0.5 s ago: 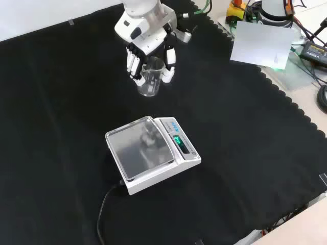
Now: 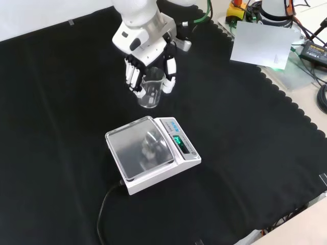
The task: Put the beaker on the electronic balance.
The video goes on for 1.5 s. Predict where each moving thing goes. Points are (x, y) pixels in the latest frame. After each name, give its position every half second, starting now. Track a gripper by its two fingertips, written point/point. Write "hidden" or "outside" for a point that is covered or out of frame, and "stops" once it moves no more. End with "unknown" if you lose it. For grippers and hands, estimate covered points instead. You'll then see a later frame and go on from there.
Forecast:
clear glass beaker: (151, 88) (141, 101) (141, 114) (142, 126)
robot gripper: (142, 94)/(166, 90) (130, 109)/(155, 104) (129, 125)/(157, 116) (128, 142)/(158, 129)

